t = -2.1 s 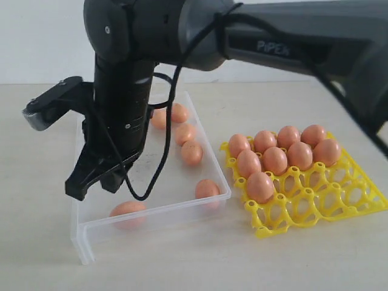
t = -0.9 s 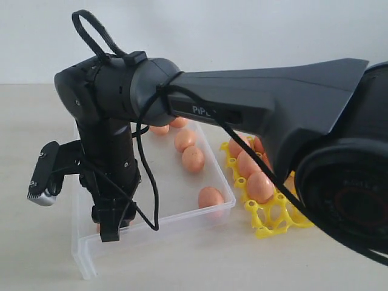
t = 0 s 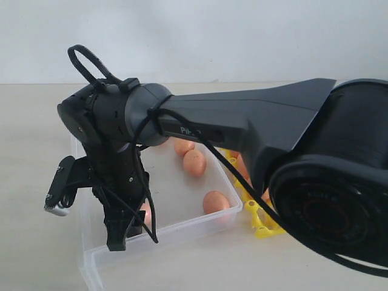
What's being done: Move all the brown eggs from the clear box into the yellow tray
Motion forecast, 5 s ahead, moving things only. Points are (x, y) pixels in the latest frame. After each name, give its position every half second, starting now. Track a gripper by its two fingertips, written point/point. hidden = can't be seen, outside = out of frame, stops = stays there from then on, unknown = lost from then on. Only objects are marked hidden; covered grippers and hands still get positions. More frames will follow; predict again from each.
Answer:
clear plastic box: (150, 185) (137, 189) (133, 189) (130, 189) stops
brown egg: (138, 217) (93, 185) (156, 138) (219, 90) (292, 122) (302, 165) (287, 178) (282, 181) stops
brown egg: (195, 163) (181, 169) (178, 170) stops
brown egg: (184, 145) (176, 148) stops
brown egg: (216, 206) (190, 215) (185, 218) (180, 220) (181, 221) (181, 218) (183, 217) stops
robot's right gripper: (133, 239)/(137, 211) (79, 204)/(94, 182) (54, 123)/(77, 104) (173, 101)/(196, 85) (273, 147)/(297, 142) (283, 177)/(307, 174) (271, 178)/(293, 176) (262, 169)/(291, 166) (242, 75)/(259, 61) outside outside

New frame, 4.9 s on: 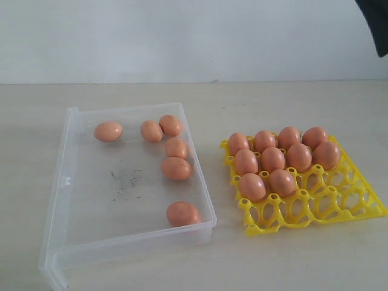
brown egg: (176, 169) (176, 169) hidden (176, 169) (171, 161) (166, 154) (182, 133) (226, 92) (311, 121) (335, 176) (310, 166)
robot's right gripper: outside outside (121, 137)/(121, 137) (138, 130)/(153, 113) (161, 185)/(180, 154) (173, 182)/(183, 162) (141, 126)/(160, 112) (172, 94)/(197, 79) (312, 136)/(340, 135) (314, 176)/(341, 179) (290, 166)/(315, 169)

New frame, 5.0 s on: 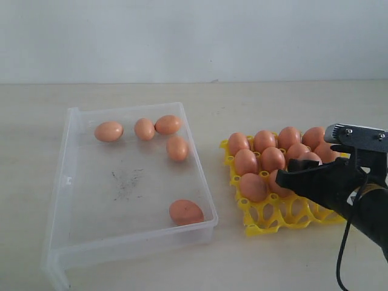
clear plastic box: (130, 189) (130, 189) (130, 189) (130, 189) (130, 189) (133, 188) (148, 185) (156, 182) stops
brown egg: (310, 166) (317, 170) hidden (312, 178) stops
brown egg: (178, 149) (178, 149) (178, 149) (178, 149) hidden (177, 148) (172, 147) (161, 155) (181, 131) (233, 120) (373, 155)
brown egg: (109, 132) (109, 132) (109, 132) (109, 132) (109, 132) (110, 131) (121, 130) (132, 133) (139, 141) (146, 150) (156, 162)
brown egg: (186, 213) (186, 213) (186, 213) (186, 213) (186, 213) (188, 214) (198, 213) (207, 211) stops
brown egg: (144, 129) (144, 129) (144, 129) (144, 129) (144, 129) hidden (153, 130) hidden hidden (162, 126) (162, 126)
brown egg: (168, 125) (168, 125) (168, 125) (168, 125) (168, 125) (168, 125) hidden (186, 121) stops
robot's right gripper: (290, 166)/(315, 169) (299, 169)/(325, 173) (294, 162)/(323, 166) (275, 115)/(304, 115) (166, 119)/(181, 108) (145, 152)/(174, 140) (167, 149)/(193, 143) (147, 158)/(165, 148) (150, 167)/(168, 151) (217, 110)/(243, 97) (361, 146)/outside

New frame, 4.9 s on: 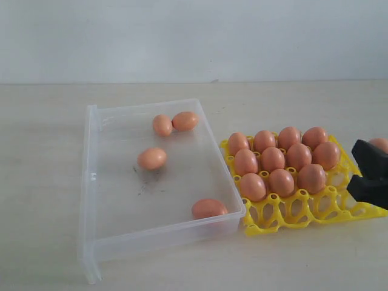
brown egg: (378, 152) (351, 167) (340, 172) hidden (337, 177) stops
brown egg: (152, 158) (169, 177) (187, 198) (191, 202) (191, 202) (191, 202) (191, 202) hidden hidden hidden hidden
brown egg: (209, 211) (211, 211) (213, 214) (213, 214) (213, 214) (213, 214) (213, 214) hidden hidden (215, 214) (213, 203)
robot's right gripper: (358, 145)/outside (335, 158)/(363, 162) (321, 162)/(347, 165) (323, 163)/(351, 168) (321, 100)/(341, 102) (154, 177)/(168, 169) (166, 151)/(166, 151) (211, 180)/(211, 179) (196, 228)/(196, 227) (180, 220)/(171, 187) (191, 224)/(179, 196)

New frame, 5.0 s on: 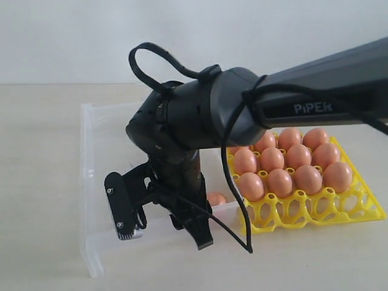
clear plastic box: (154, 176) (145, 156) (139, 149) (134, 150) (132, 150) (132, 150) (132, 150) (142, 149) stops
brown egg: hidden hidden hidden (172, 119) (172, 119) (172, 119) (164, 116) (165, 125) (172, 137) (189, 151) (193, 154)
brown egg: (213, 203) (203, 177) (188, 165) (168, 164) (156, 166) (154, 169) (162, 169) (197, 172) stops
brown egg: hidden hidden hidden hidden (139, 105) (139, 105) (145, 106) hidden (161, 106) (162, 107) (165, 107)
robot's right gripper: (191, 224)/(179, 196) (192, 198)/(183, 171) (169, 137)/(169, 108) (154, 159)/(155, 142) (150, 98)/(163, 88) (158, 119)/(177, 108) (150, 123)/(170, 112) (151, 122)/(172, 117) (156, 136)/(177, 131) (170, 142)/(193, 134) (155, 127)/(179, 119)

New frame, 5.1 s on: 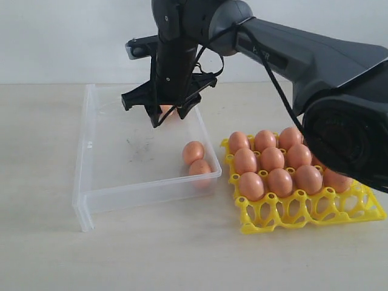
clear plastic box: (145, 149) (145, 149) (150, 148) (155, 148) stops
brown egg: (193, 153) (193, 153) hidden hidden hidden (272, 189) (261, 199) (261, 195) (263, 204) (264, 208) (264, 208)
brown egg: (200, 172) (200, 172) (207, 170) (213, 168) (217, 167) stops
robot's right gripper: (155, 125)/(180, 117) (175, 149)/(201, 143) (193, 158)/(213, 152) (179, 131)/(198, 123) (272, 129)/(302, 124) (258, 200)/(285, 194) (249, 215)/(275, 209) (250, 211)/(276, 205) (243, 198)/(282, 191) (227, 170)/(229, 168) (156, 103)/(157, 103)

